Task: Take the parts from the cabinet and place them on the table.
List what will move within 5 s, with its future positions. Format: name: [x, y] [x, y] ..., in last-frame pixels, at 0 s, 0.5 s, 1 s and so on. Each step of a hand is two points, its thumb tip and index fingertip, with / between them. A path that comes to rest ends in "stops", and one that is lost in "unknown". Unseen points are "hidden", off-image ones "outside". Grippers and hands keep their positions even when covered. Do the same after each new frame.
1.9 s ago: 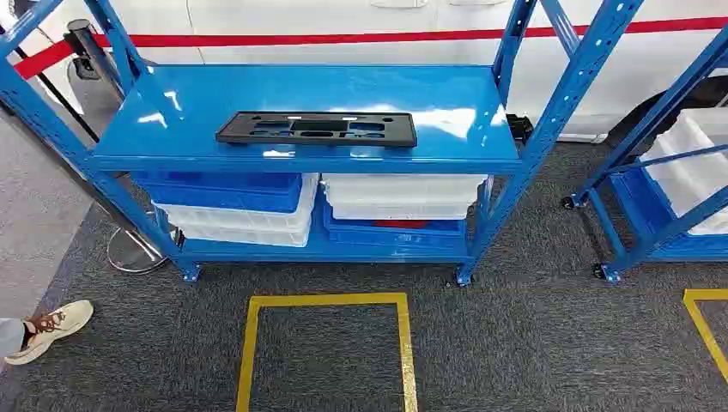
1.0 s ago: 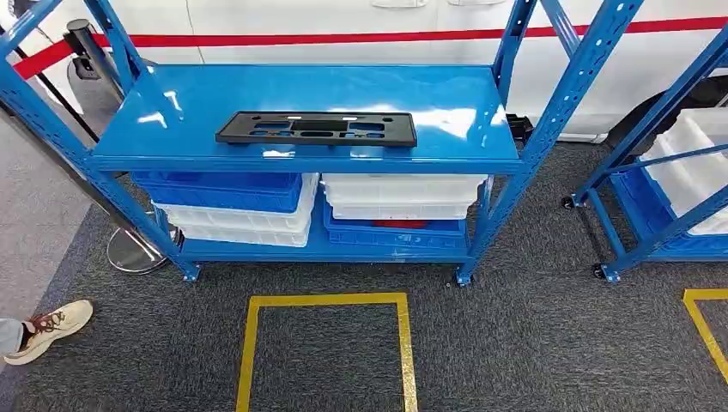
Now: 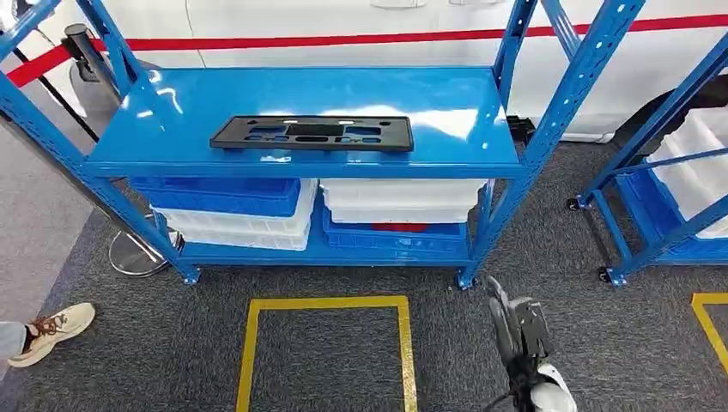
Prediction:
black license plate holder: [313, 133] [304, 137] [308, 140] [316, 143] [311, 147] [318, 151] [314, 158] [320, 169] [316, 185] [318, 203] [313, 219]
right robot hand: [514, 305]/[491, 278] [522, 266]/[476, 196] [576, 327]/[472, 172] [610, 377]/[474, 200] [586, 369]/[454, 202] [570, 363]/[442, 203] [566, 362]/[438, 203] [568, 365]/[438, 205] [560, 356]/[434, 204] [502, 346]/[394, 208] [387, 342]/[336, 222]

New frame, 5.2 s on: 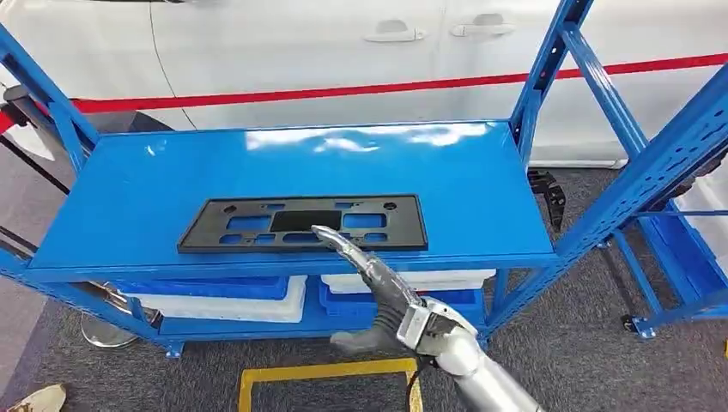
black license plate holder: [305, 224] [309, 226] [307, 227] [304, 228] [306, 229] [308, 229] [308, 227] [297, 221] [259, 195] [314, 197] [507, 241]
right robot hand: [333, 340]/[313, 229] [270, 326]/[250, 233] [262, 305]/[226, 238] [281, 289]/[250, 225] [297, 280]/[269, 216] [315, 270]/[290, 207] [338, 256]/[314, 206] [341, 246]/[325, 217] [329, 230]/[311, 201] [358, 238]/[334, 206] [448, 282]/[411, 239]

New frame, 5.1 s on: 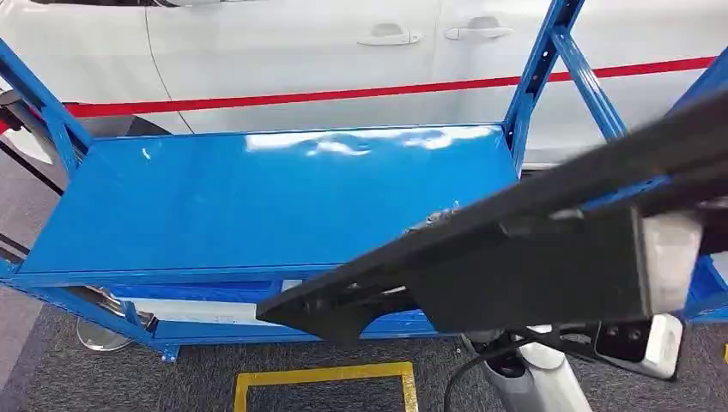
black license plate holder: [546, 250] [563, 271] [566, 337] [572, 364] [574, 372] [561, 372] [541, 381] [466, 331] [368, 261] [341, 242] [354, 241]
right robot hand: [466, 290]/[427, 246] [483, 303]/[449, 253] [487, 343]/[446, 298] [501, 366]/[462, 322] [504, 374]/[466, 329] [479, 381]/[442, 335] [444, 394]/[410, 352] [419, 399]/[394, 353] [378, 382]/[381, 337] [357, 385]/[353, 325] [364, 401]/[344, 324]

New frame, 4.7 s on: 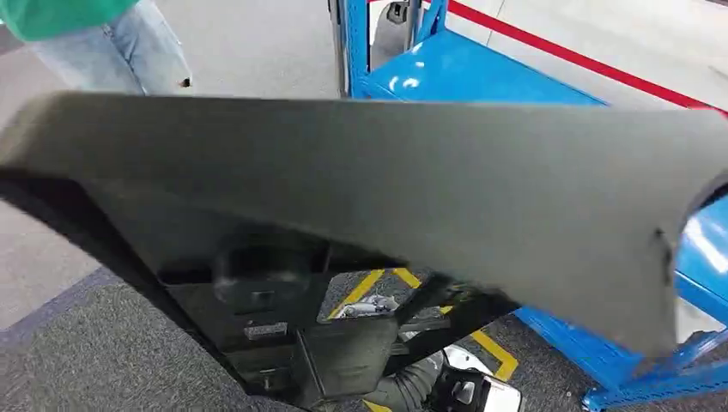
black license plate holder: [347, 245] [358, 239] [347, 256] [375, 353] [273, 332] [241, 302] [215, 282] [206, 280] [205, 280] [207, 283] [207, 286]
right robot hand: [358, 394]/[340, 321] [367, 405]/[347, 327] [367, 405]/[347, 335] outside [381, 410]/[364, 376] [335, 397]/[337, 344] [305, 388]/[318, 322] [303, 388]/[313, 318] [302, 391]/[313, 319] stops

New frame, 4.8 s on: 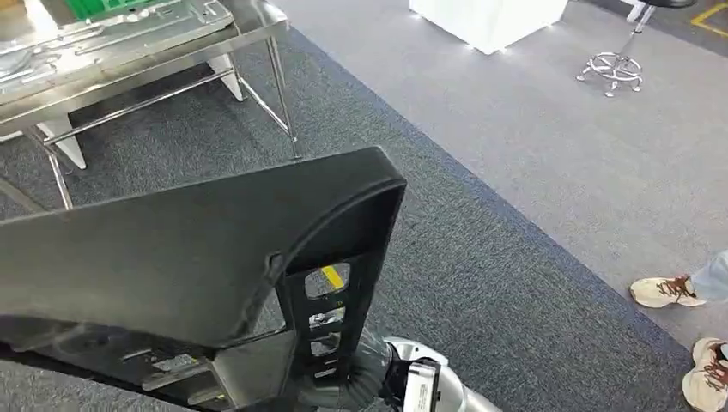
black license plate holder: [208, 287] [206, 285] [205, 287] [201, 303] [210, 311] [224, 308] [230, 309] [236, 319] [236, 312] [245, 317] [243, 308]
right robot hand: [301, 394]/[314, 322] [302, 395]/[312, 322] [303, 397]/[311, 324] [305, 399]/[309, 330] [313, 402]/[318, 335] [322, 405]/[331, 338] [326, 407]/[335, 341] [330, 407]/[339, 344] [333, 407]/[342, 343] stops

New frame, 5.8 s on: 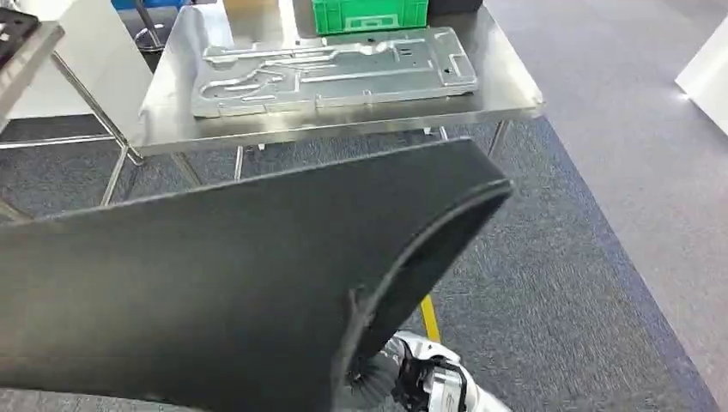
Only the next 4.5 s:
black license plate holder: [239, 287] [223, 310] [229, 295] [233, 280] [240, 269] [291, 203] [354, 123] [412, 76] [438, 155] [407, 190]
right robot hand: [324, 395]/[338, 331] [320, 398]/[330, 338] [318, 399]/[332, 333] [316, 398]/[331, 329] [313, 394]/[334, 325] [363, 313]/[375, 253] [425, 211]/[427, 163] [475, 136]/[468, 99] [473, 172]/[460, 142] [450, 208]/[429, 178]

